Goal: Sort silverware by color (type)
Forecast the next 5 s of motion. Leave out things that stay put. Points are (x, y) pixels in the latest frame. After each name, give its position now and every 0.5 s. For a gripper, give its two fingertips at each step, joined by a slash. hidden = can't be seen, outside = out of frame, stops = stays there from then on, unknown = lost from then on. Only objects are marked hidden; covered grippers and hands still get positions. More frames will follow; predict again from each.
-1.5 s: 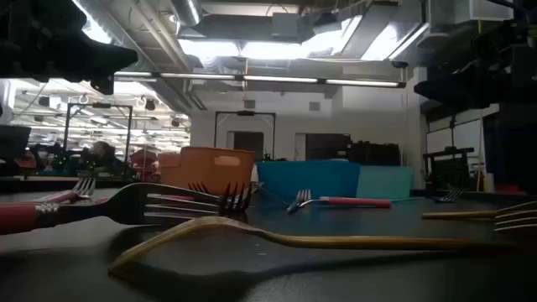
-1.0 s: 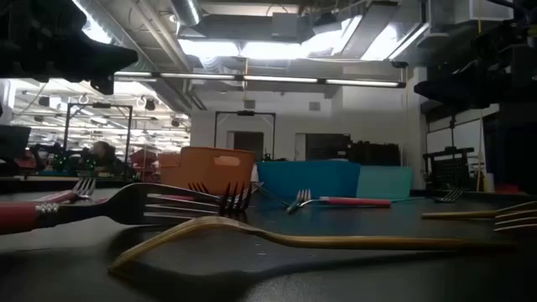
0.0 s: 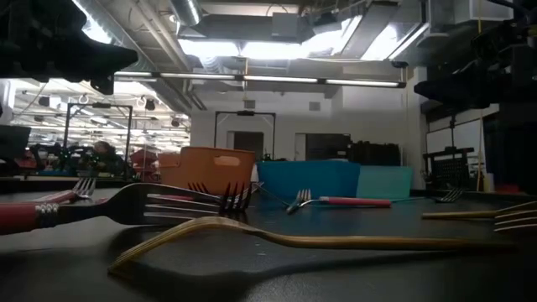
robot's right gripper: (418, 89)/(416, 91) (418, 89)/(416, 91) (419, 87)/(417, 90) (417, 71)/(415, 76) (421, 60)/(412, 77) (422, 60)/(412, 79) (421, 55)/(413, 71) (401, 68)/(398, 76) (395, 110)/(387, 109) (410, 136)/(399, 135) (414, 160)/(401, 158)

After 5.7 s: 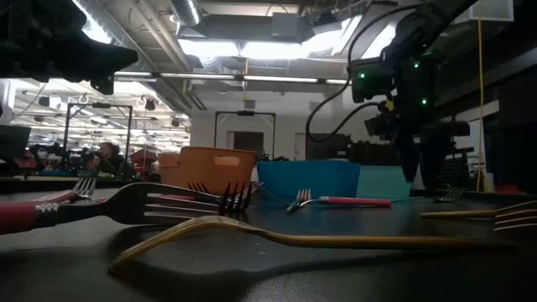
silver fork: (430, 198) (430, 198) (430, 198) (430, 198) (430, 198) (430, 198) (430, 198) (430, 198) (431, 198) (435, 195) (440, 189)
robot's right gripper: (426, 187)/(411, 183) (430, 196)/(413, 191) (430, 196)/(413, 191) (425, 196)/(411, 193) (428, 204)/(414, 200) (426, 205)/(412, 200) (426, 205)/(413, 201) (423, 204)/(416, 203) (420, 204)/(418, 203) (419, 203)/(419, 203) (432, 192)/(432, 192)

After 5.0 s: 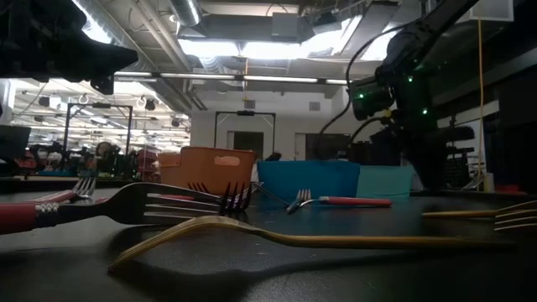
silver fork: (440, 189) (402, 151) (350, 117) (345, 134) (352, 160) (357, 169) (358, 171) (360, 173) (363, 179) (366, 184) (368, 188)
robot's right gripper: (432, 192)/(432, 192) (400, 149)/(400, 149) (346, 120)/(346, 120) (347, 136)/(347, 136) (357, 167)/(357, 167) (361, 176)/(361, 176) stops

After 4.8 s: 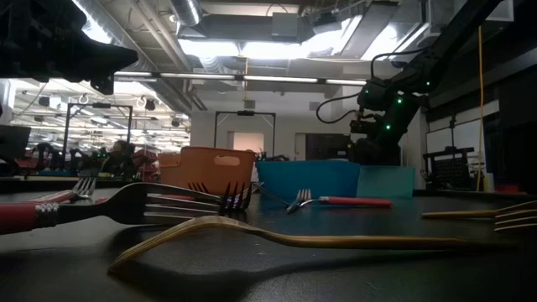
robot's right gripper: (361, 178)/(363, 177) (361, 178)/(363, 177) (360, 171)/(362, 171) (357, 136)/(359, 136) (346, 114)/(346, 116) (369, 113)/(365, 116) (405, 107)/(399, 112) (467, 114)/(459, 120) (517, 120)/(505, 125) outside outside

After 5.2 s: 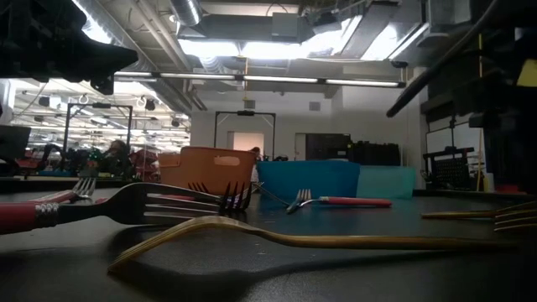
gold fork: (492, 214) (493, 214) (495, 215) (486, 205) (475, 192) (410, 148) (324, 128) (307, 126) (302, 151) (310, 158) (315, 164)
robot's right gripper: outside outside outside outside outside (422, 155)/(422, 155) (328, 136)/(328, 137) (306, 131)/(306, 131) (308, 162)/(308, 163) (321, 174)/(322, 174) (322, 175)/(322, 175)

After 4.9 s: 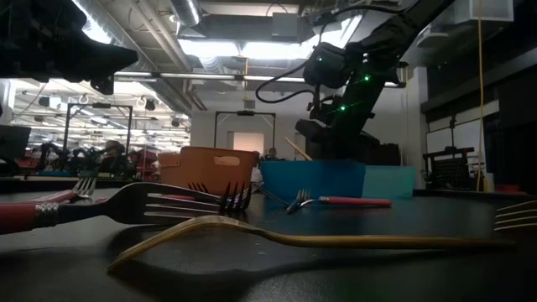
robot's left gripper: (137, 56)/(137, 56) (137, 56)/(137, 56) (137, 56)/(137, 56) (137, 56)/(137, 56) (137, 56)/(137, 56) (137, 56)/(137, 56) (143, 56)/(142, 53) (145, 42)/(141, 26) (163, 31)/(164, 15) (133, 71)/(145, 57) (104, 121)/(122, 108)
robot's right gripper: (322, 175)/(322, 175) (322, 175)/(322, 175) (322, 175)/(322, 175) (322, 174)/(322, 175) (318, 174)/(325, 175) (316, 174)/(327, 175) (315, 170)/(326, 171) (313, 148)/(323, 150) (315, 144)/(325, 145) stops

